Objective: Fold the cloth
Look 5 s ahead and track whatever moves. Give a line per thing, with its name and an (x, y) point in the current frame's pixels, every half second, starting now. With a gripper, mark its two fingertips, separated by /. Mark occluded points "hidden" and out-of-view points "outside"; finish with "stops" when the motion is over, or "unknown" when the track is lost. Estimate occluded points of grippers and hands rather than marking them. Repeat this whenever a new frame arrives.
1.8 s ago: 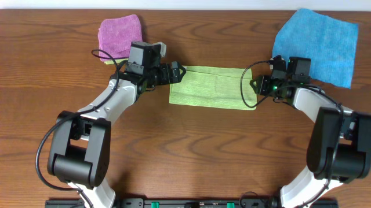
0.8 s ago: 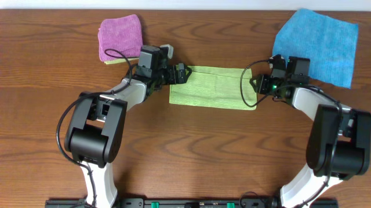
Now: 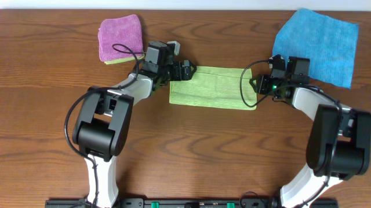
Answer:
robot's left gripper: (177, 68)/(196, 68) (176, 70)/(195, 70) (179, 69)/(188, 69) (177, 74)/(184, 73) (178, 73)/(178, 73) (178, 73)/(178, 73) (178, 70)/(178, 70) (176, 69)/(176, 69) (174, 68)/(174, 68) (170, 67)/(170, 67) (162, 66)/(177, 63)
robot's right gripper: (251, 81)/(258, 82) (251, 81)/(257, 82) (250, 81)/(257, 82) (251, 81)/(257, 82) (251, 81)/(257, 82) (252, 81)/(257, 82) (253, 79)/(253, 79) (254, 70)/(254, 70) (246, 68)/(246, 68) (247, 68)/(247, 68) (239, 65)/(260, 68)

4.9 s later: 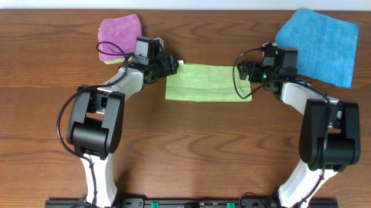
green cloth: (209, 83) (209, 83) (209, 83) (209, 83) (209, 83) (209, 83) (209, 83) (208, 82) (206, 81) (201, 80) (194, 80)
robot's left gripper: (163, 67)/(178, 64) (151, 62)/(169, 58) (154, 68)/(177, 70) (184, 82)/(204, 84) (181, 82)/(202, 83) (181, 82)/(202, 82) (181, 82)/(202, 82) (181, 82)/(202, 82) (181, 82)/(202, 82) (177, 79)/(198, 78) (162, 68)/(184, 65)
robot's right gripper: (239, 66)/(260, 68) (242, 70)/(255, 72) (238, 77)/(257, 78) (238, 83)/(256, 83) (236, 85)/(254, 85) (238, 84)/(246, 84) (241, 84)/(241, 84) (241, 79)/(241, 79) (229, 77)/(229, 77) (219, 68)/(219, 68) (201, 75)/(201, 75)

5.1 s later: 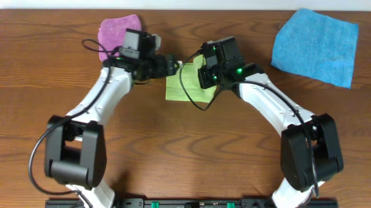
green cloth: (193, 80) (189, 80) (188, 81) (188, 82) stops
robot's left gripper: (156, 69)/(178, 65) (125, 73)/(148, 68) (123, 74)/(147, 70) (124, 84)/(148, 81) (150, 86)/(171, 86) (148, 84)/(168, 85) (124, 82)/(144, 79) (123, 82)/(144, 79) (123, 81)/(144, 79) (123, 75)/(143, 74) (122, 76)/(143, 74)
robot's right gripper: (199, 74)/(199, 74) (189, 72)/(189, 72) (170, 77)/(193, 67) (173, 78)/(198, 70) (186, 83)/(206, 77) (179, 100)/(194, 88) (180, 96)/(186, 89) (166, 117)/(181, 100) (162, 74)/(180, 59) (163, 72)/(181, 64) (154, 79)/(170, 71)

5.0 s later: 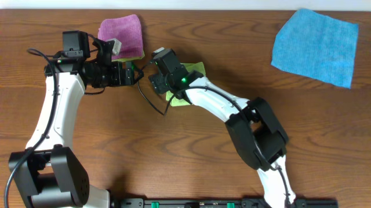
robot's right gripper: (154, 79)/(170, 71) (157, 76)/(172, 69) (162, 77)/(170, 74) (164, 72)/(164, 72) (163, 68)/(163, 68) (170, 68)/(170, 68) (160, 67)/(183, 58) (156, 71)/(170, 66) (162, 73)/(167, 71) (164, 69)/(164, 69) (159, 70)/(169, 67)

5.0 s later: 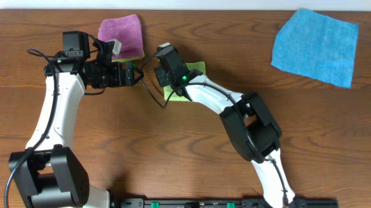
robot's right gripper: (159, 70)/(169, 67) (164, 68)/(164, 68) (164, 64)/(164, 64) (160, 63)/(177, 58) (163, 73)/(174, 71) (165, 67)/(165, 67) (159, 69)/(170, 66) (160, 71)/(168, 69) (167, 70)/(167, 70) (165, 67)/(165, 67) (168, 65)/(168, 65)

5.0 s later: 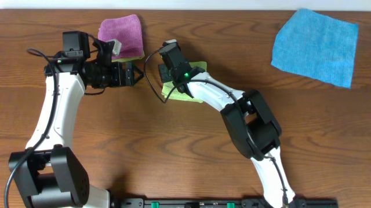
robot's left gripper: (122, 76)/(143, 75) (122, 76)/(143, 75) (122, 77)/(143, 75) (122, 79)/(143, 77) (121, 81)/(142, 79) (120, 85)/(142, 82) (118, 90)/(141, 88) (122, 91)/(145, 90) (124, 94)/(147, 88) (146, 83)/(163, 63) (191, 108)/(196, 83)
robot's right gripper: (168, 65)/(168, 65) (158, 66)/(180, 62) (184, 69)/(211, 59) (269, 81)/(307, 75) (274, 133)/(309, 136) (270, 146)/(303, 150) (265, 145)/(296, 148) (263, 147)/(293, 150) stops

